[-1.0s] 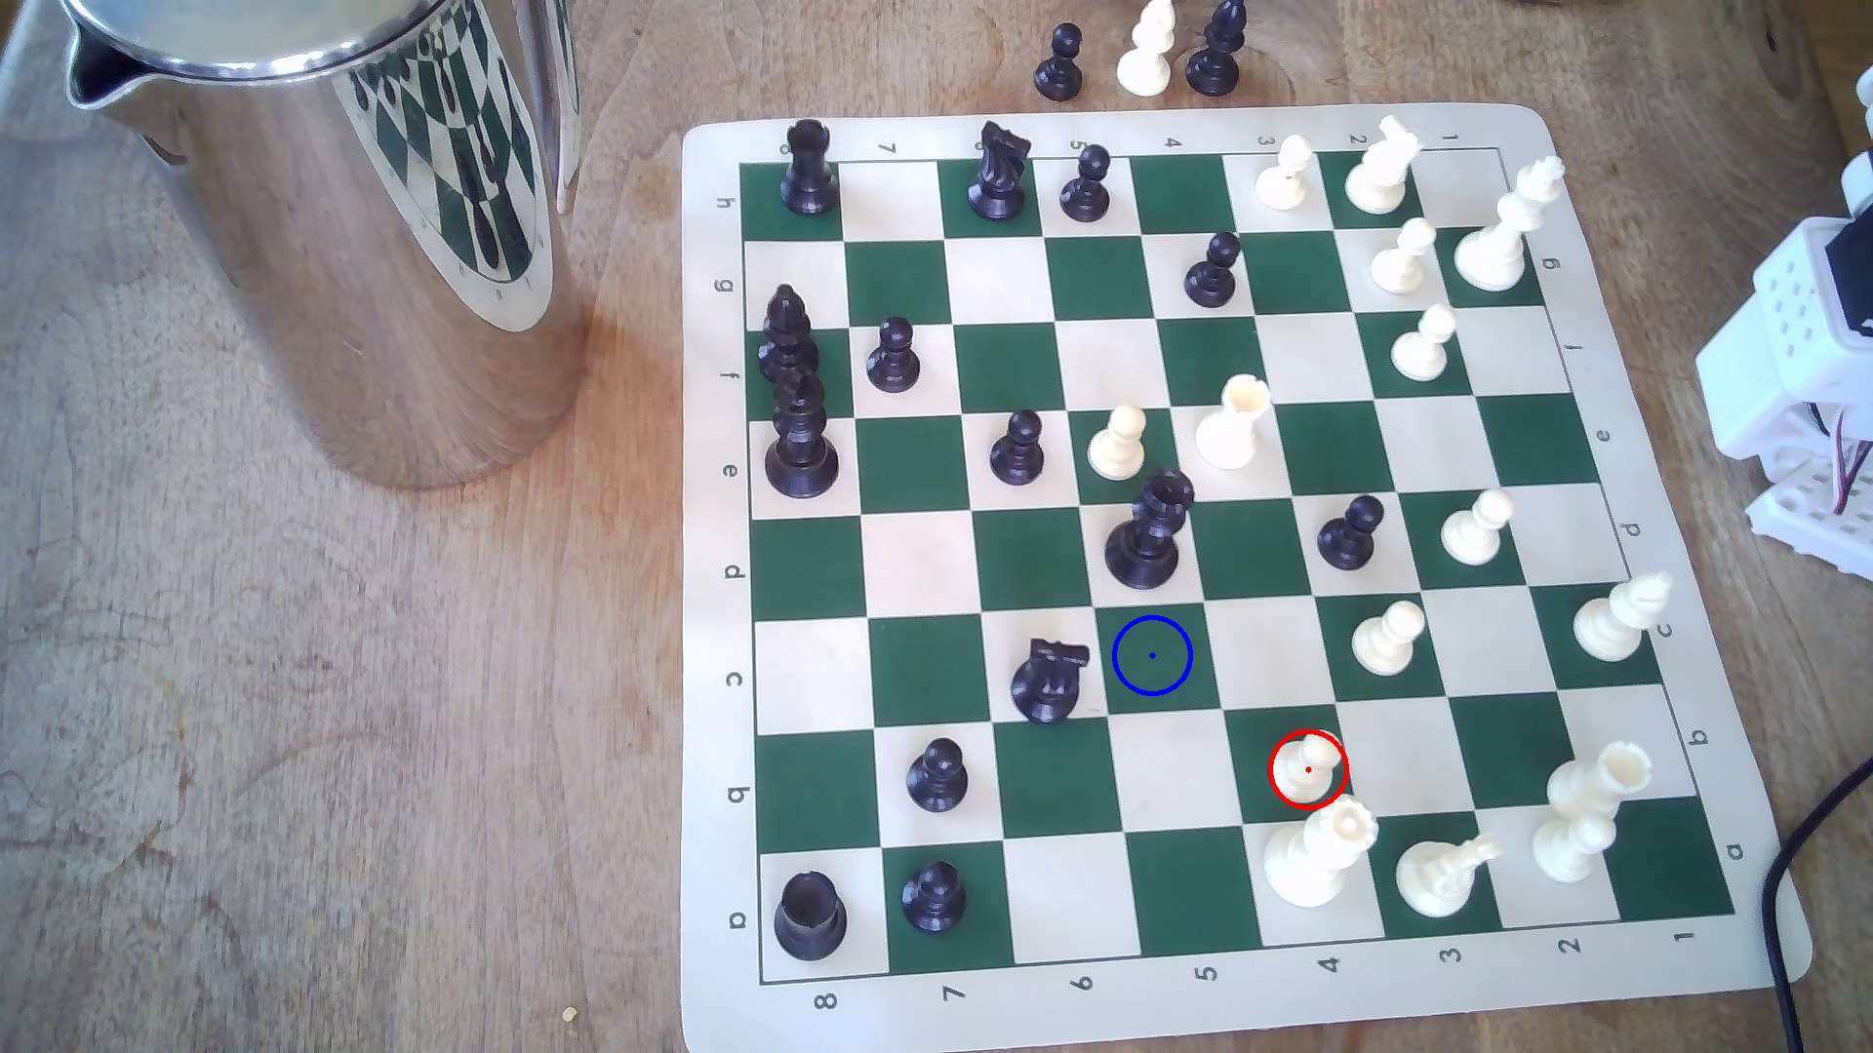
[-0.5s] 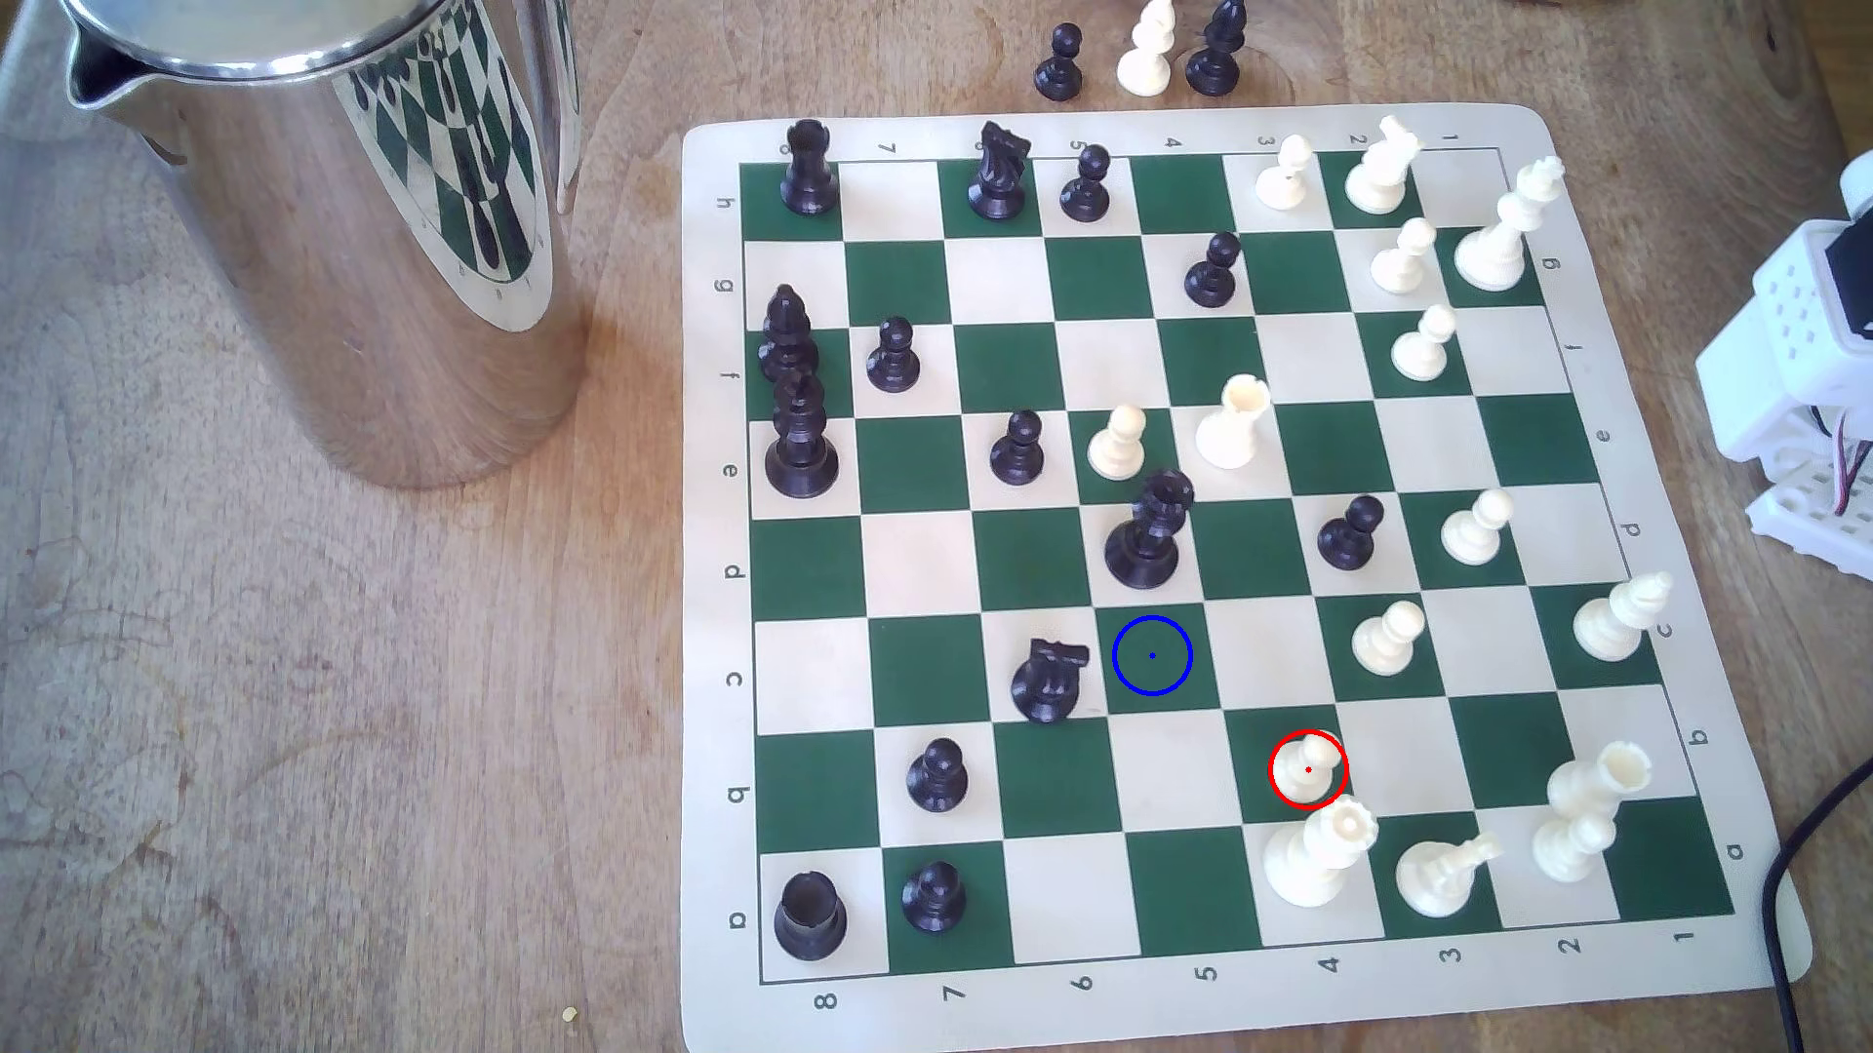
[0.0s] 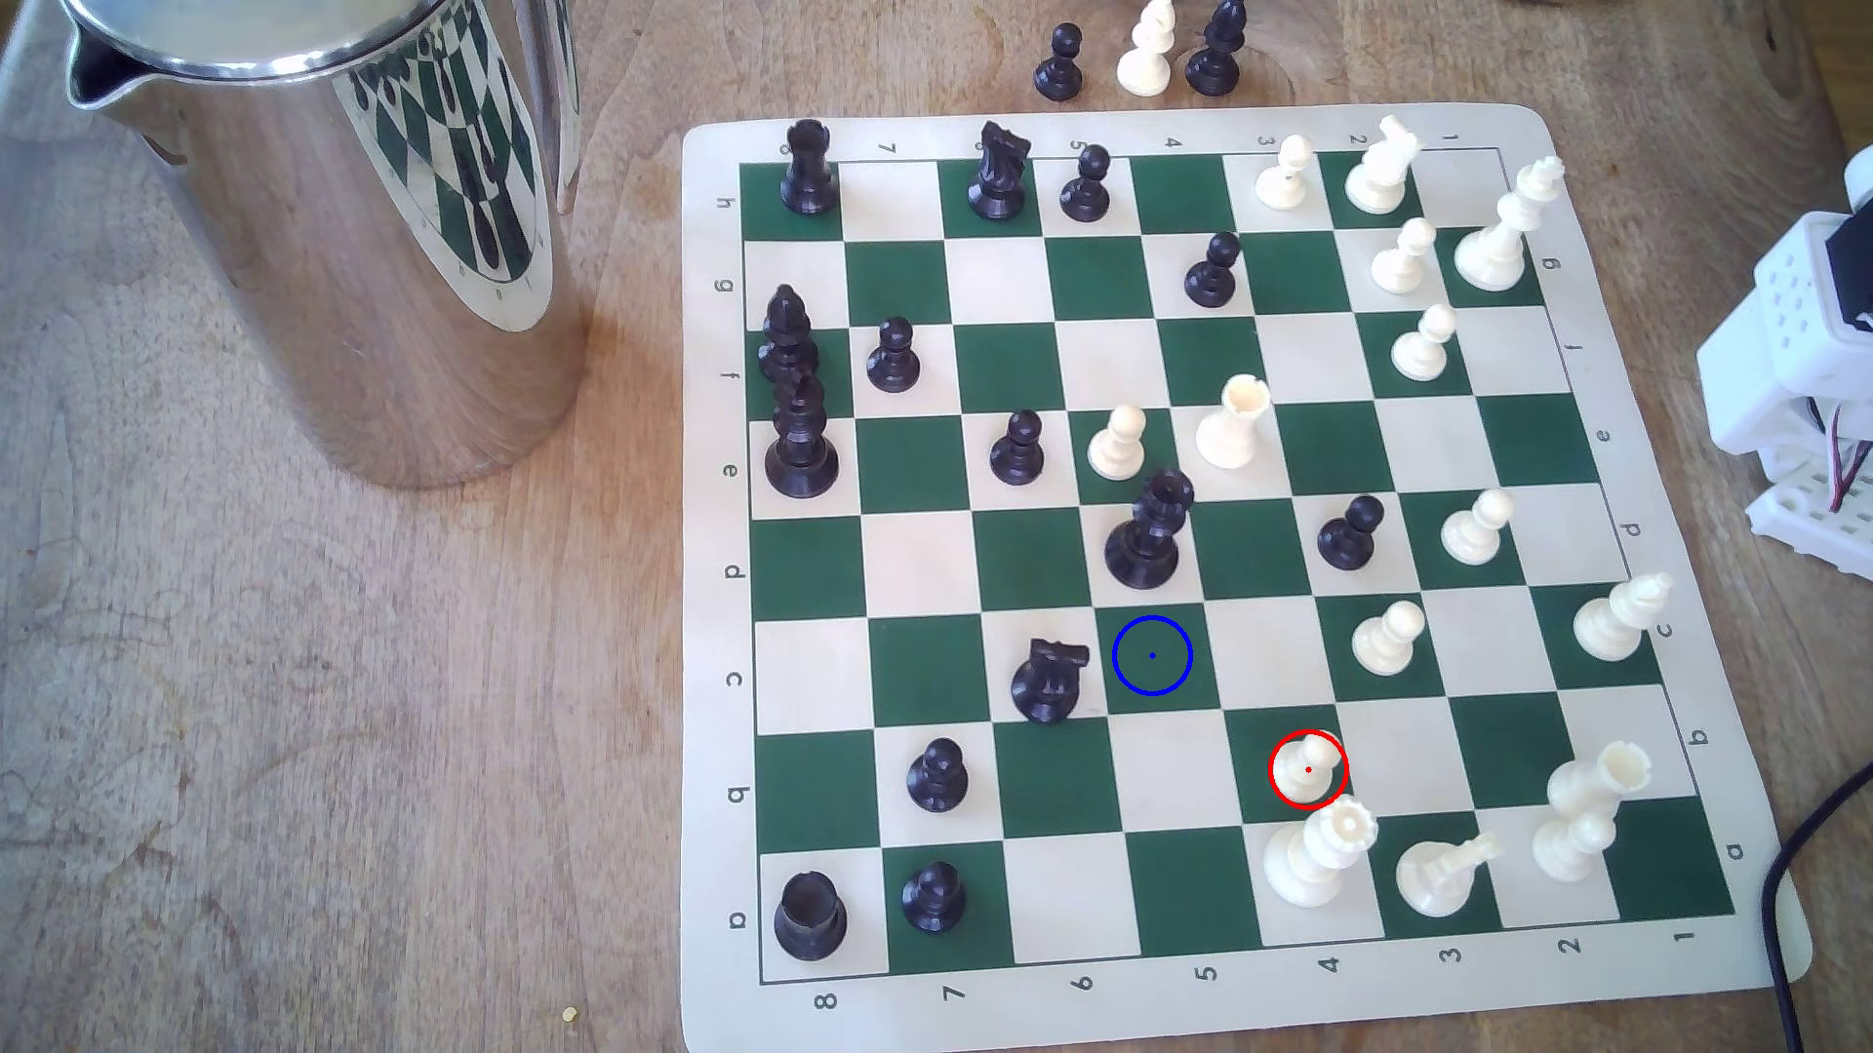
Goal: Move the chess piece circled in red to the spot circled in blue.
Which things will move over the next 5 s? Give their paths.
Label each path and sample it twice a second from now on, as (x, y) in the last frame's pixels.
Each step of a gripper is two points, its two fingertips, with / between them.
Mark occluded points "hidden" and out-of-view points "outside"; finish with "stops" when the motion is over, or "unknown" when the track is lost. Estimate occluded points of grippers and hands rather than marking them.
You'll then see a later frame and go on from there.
gripper: outside (1550, 113)/(1551, 114) (1531, 428)/(1531, 429) (1493, 531)/(1498, 550) (1468, 629)/(1487, 694) (1418, 687)/(1437, 749) (1371, 706)/(1389, 772) (1327, 697)/(1343, 765) (1312, 702)/(1326, 770) (1304, 709)/(1314, 764) (1294, 725)/(1304, 782)

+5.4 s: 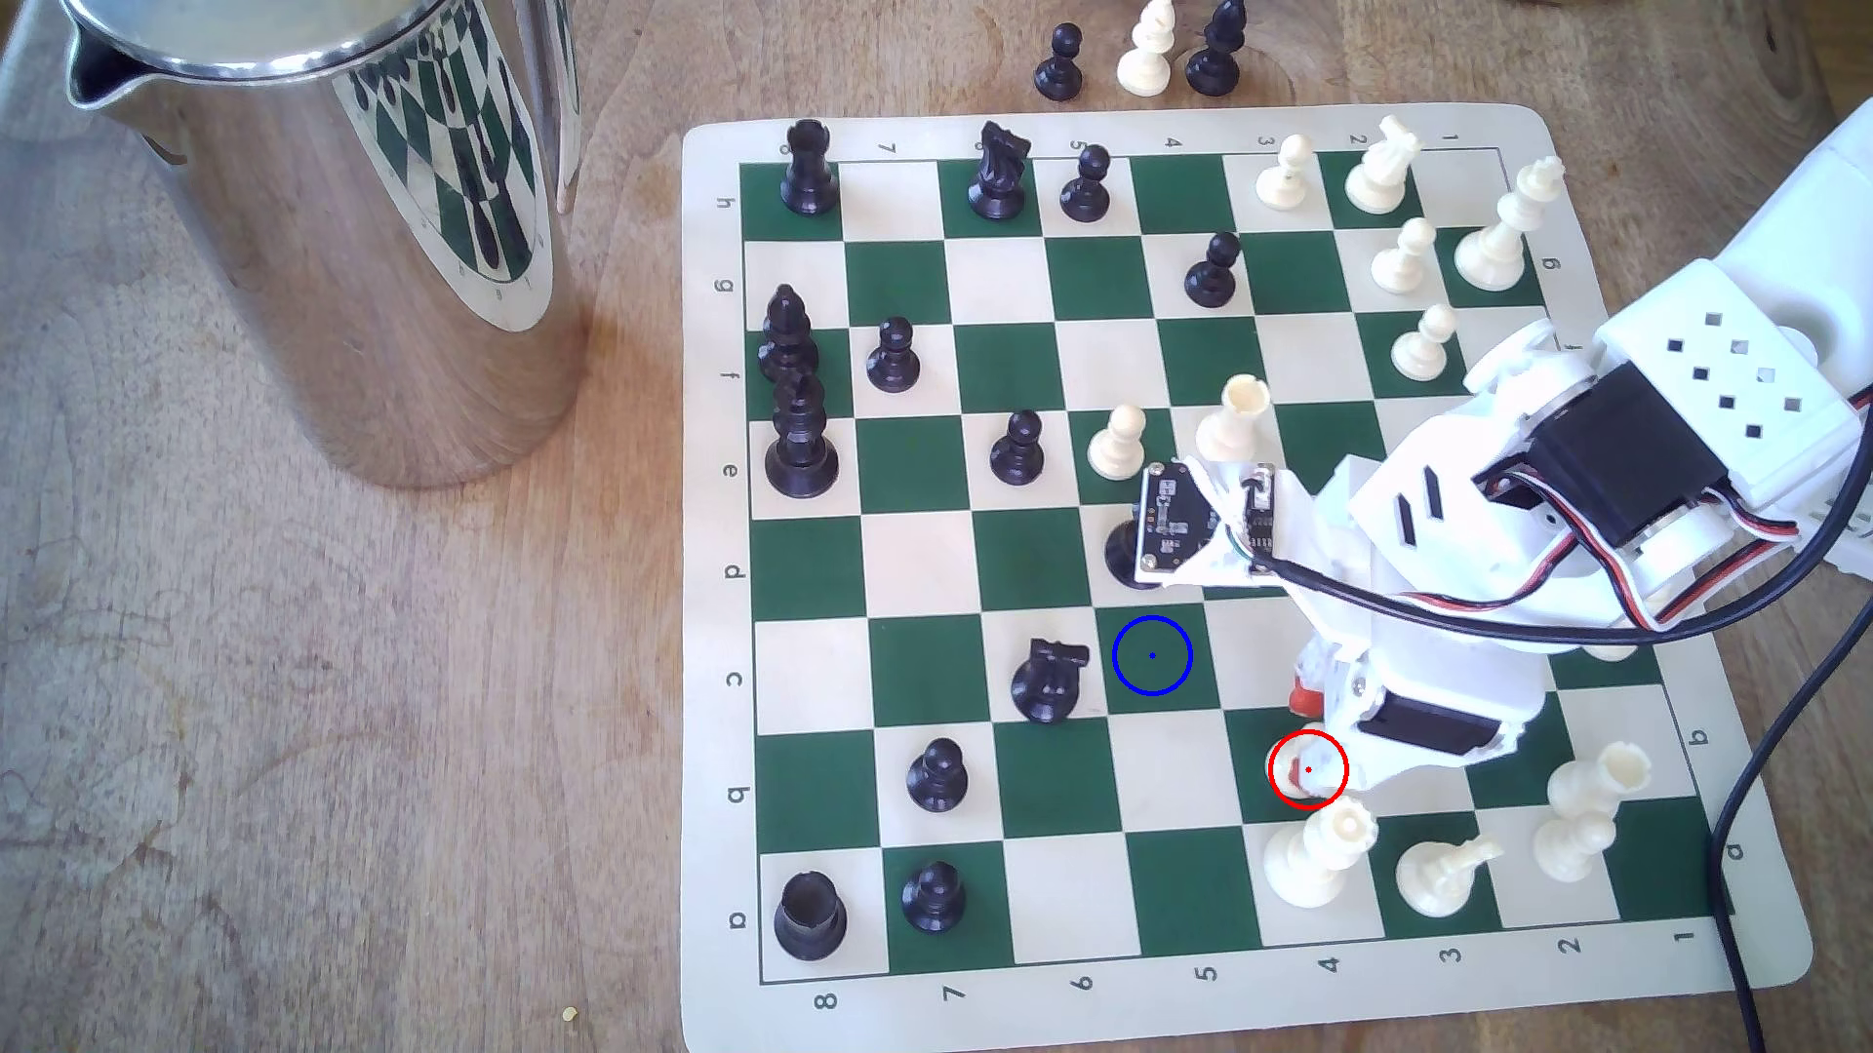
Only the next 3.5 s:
white pawn: (1305, 763) (1305, 741) (1292, 707) (1224, 628) (1189, 606) (1177, 622) (1164, 637) (1160, 644)
gripper: (1291, 725)/(1298, 765) (1289, 727)/(1292, 747) (1289, 676)/(1292, 696) (1224, 592)/(1227, 612) (1187, 581)/(1188, 601) (1160, 606)/(1160, 625) (1157, 615)/(1158, 634) (1162, 619)/(1163, 654)

